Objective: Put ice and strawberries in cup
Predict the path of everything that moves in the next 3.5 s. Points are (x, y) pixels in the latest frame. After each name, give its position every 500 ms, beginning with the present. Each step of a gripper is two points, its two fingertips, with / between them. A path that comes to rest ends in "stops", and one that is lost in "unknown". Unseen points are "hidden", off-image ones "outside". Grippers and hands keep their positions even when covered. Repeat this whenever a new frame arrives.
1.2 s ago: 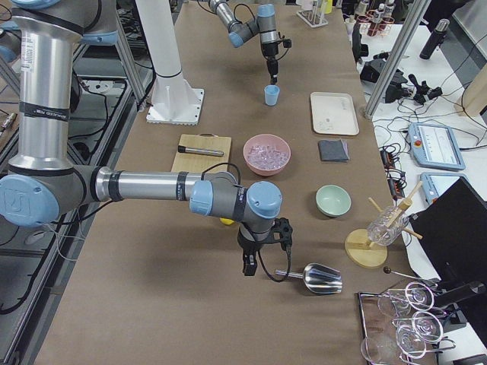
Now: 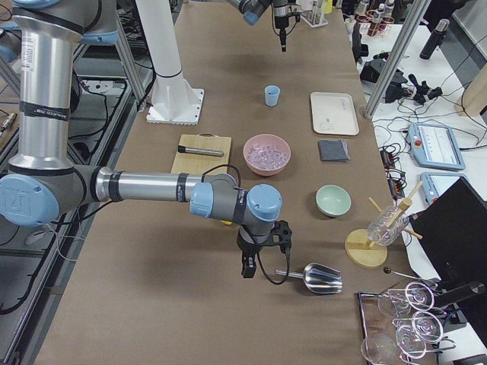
robot's left gripper: (284, 43)/(284, 48) (289, 13)/(286, 20) outside/(276, 4) outside stops

